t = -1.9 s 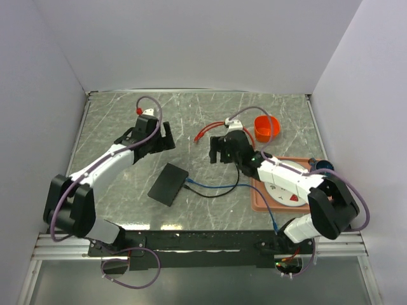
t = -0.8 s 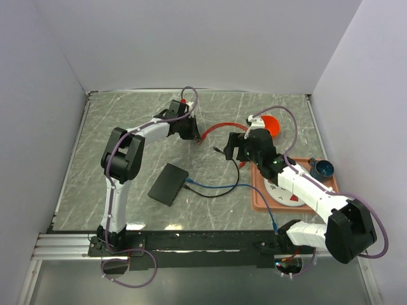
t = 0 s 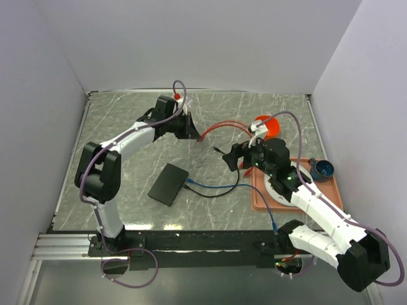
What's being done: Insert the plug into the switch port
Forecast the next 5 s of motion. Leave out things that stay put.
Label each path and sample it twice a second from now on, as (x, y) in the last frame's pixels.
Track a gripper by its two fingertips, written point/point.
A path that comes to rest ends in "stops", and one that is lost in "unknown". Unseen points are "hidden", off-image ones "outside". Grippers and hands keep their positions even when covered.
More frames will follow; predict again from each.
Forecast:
red ethernet cable: (244, 128) (248, 146) (248, 147) (248, 149) (249, 156) (250, 161) (258, 176) (261, 177) (262, 175) (262, 168) (261, 157)
robot's left gripper: (200, 138)/(200, 138) (206, 161)/(206, 161) (206, 161)/(206, 161) (203, 164)/(203, 164) (204, 169)/(204, 169) (204, 164)/(206, 165) (190, 149)/(199, 158) (206, 157)/(207, 174) (212, 164)/(215, 177) (216, 165)/(216, 165) (213, 148)/(213, 148)
robot's right gripper: (223, 156)/(241, 148) (211, 168)/(224, 152) (203, 180)/(214, 163) (204, 176)/(215, 156) (201, 178)/(210, 159) (203, 174)/(203, 173) (207, 177)/(207, 175) (210, 188)/(209, 186) (210, 186)/(209, 184) (211, 187)/(209, 172) (224, 161)/(234, 145)

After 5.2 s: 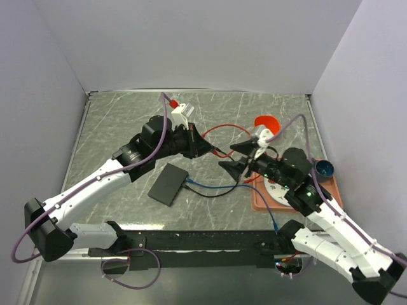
red ethernet cable: (261, 152) (259, 149) (257, 149) (255, 151) (251, 156) (240, 166) (234, 169) (236, 168) stops
robot's left gripper: (213, 147)/(213, 147) (214, 150)/(214, 150) (214, 150)/(214, 150) (194, 144)/(212, 145) (152, 156)/(172, 151) (146, 175)/(165, 168) (150, 175)/(169, 169) (156, 170)/(174, 166) (159, 169)/(176, 166) stops
robot's right gripper: (218, 162)/(229, 146) (212, 158)/(224, 145) (213, 155)/(216, 151) (214, 154)/(214, 154) (204, 172)/(204, 172) (192, 203)/(192, 203) (181, 204)/(181, 204) (185, 200)/(185, 200) (185, 197)/(185, 197) (185, 194)/(185, 194) (184, 194)/(184, 194)

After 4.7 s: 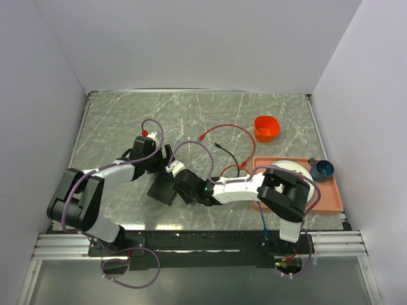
black network switch: (167, 184) (167, 183) (168, 183) (168, 183) (170, 184) (170, 184) (173, 185) (174, 185) (174, 182) (176, 179) (177, 178)
red ethernet cable: (236, 166) (236, 166) (236, 166) (236, 166) (237, 178) (237, 184) (236, 189) (236, 191) (236, 189) (238, 184) (239, 182)
robot's left gripper: (162, 168)/(178, 166) (163, 168)/(178, 166) (165, 169)/(178, 166) (166, 169)/(179, 166) (169, 169)/(180, 166) (170, 170)/(181, 166) (171, 171)/(183, 168) (175, 171)/(187, 168) (170, 172)/(184, 166) (165, 170)/(180, 163) (165, 148)/(181, 143)
robot's right gripper: (184, 194)/(184, 194) (184, 194)/(184, 194) (184, 194)/(184, 194) (184, 194)/(184, 194) (185, 194)/(185, 194) (185, 193)/(185, 193) (187, 194)/(187, 194) (190, 195)/(190, 195) (190, 192)/(190, 192) (187, 190)/(198, 183) (189, 186)/(204, 175)

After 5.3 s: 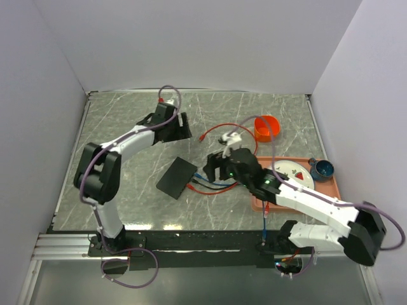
red ethernet cable: (244, 128) (244, 129) (230, 117) (208, 91) (207, 41) (249, 143) (267, 187) (275, 213) (267, 214) (267, 212) (276, 205)
robot's left gripper: (175, 138)/(191, 135) (195, 140)/(207, 141) (200, 140)/(201, 140) (170, 107)/(171, 107) (177, 89)/(177, 89) (215, 162)/(215, 162) (218, 179)/(218, 179) (217, 180)/(218, 180) (218, 176)/(219, 179) (197, 140)/(209, 154) (199, 145)/(205, 160)
robot's right gripper: (203, 169)/(221, 161) (222, 165)/(241, 161) (225, 167)/(244, 163) (231, 165)/(249, 161) (234, 166)/(254, 156) (229, 166)/(246, 146) (221, 178)/(233, 155) (218, 185)/(223, 169) (220, 183)/(220, 182) (212, 177)/(212, 176) (213, 173)/(213, 172)

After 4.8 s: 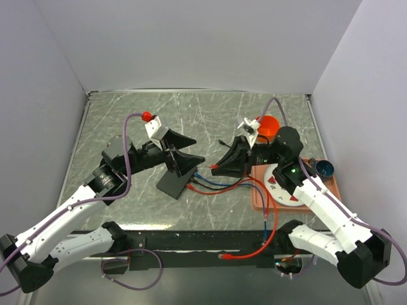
red ethernet cable: (274, 207) (280, 202) (281, 198) (280, 197) (281, 196) (285, 191) (283, 174) (281, 166) (281, 167) (281, 168) (277, 170)
robot's left gripper: (195, 141)/(204, 157) (201, 150)/(205, 166) (206, 159)/(207, 172) (215, 165)/(216, 171) (218, 160)/(220, 173) (218, 162)/(218, 162) (220, 149)/(220, 149) (222, 148)/(222, 148) (223, 150)/(223, 150) (224, 151)/(224, 151) (168, 138)/(185, 133)
robot's right gripper: (211, 172)/(211, 170) (215, 176)/(214, 174) (215, 174)/(214, 173) (214, 174)/(213, 172) (214, 173)/(213, 171) (215, 174)/(211, 166) (228, 154)/(241, 136) (217, 161)/(231, 146) (222, 157)/(232, 148) (224, 156)/(224, 156) (223, 156)/(223, 156)

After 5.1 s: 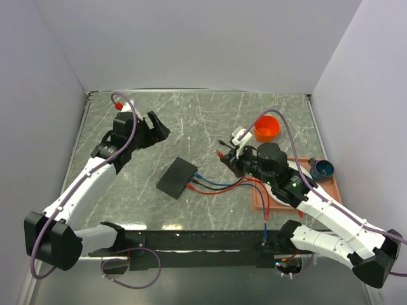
red ethernet cable: (276, 170) (262, 183) (247, 196) (238, 204) (237, 203) (236, 202) (235, 201) stops
robot's left gripper: (151, 138)/(169, 131) (148, 170)/(166, 162) (154, 173)/(170, 167) (157, 172)/(173, 168) (160, 173)/(176, 169) (161, 174)/(176, 170) (162, 174)/(178, 170) (164, 173)/(179, 169) stops
robot's right gripper: (222, 158)/(222, 158) (207, 183)/(207, 183) (195, 206)/(195, 206) (189, 201)/(189, 201) (188, 199)/(188, 199) stops

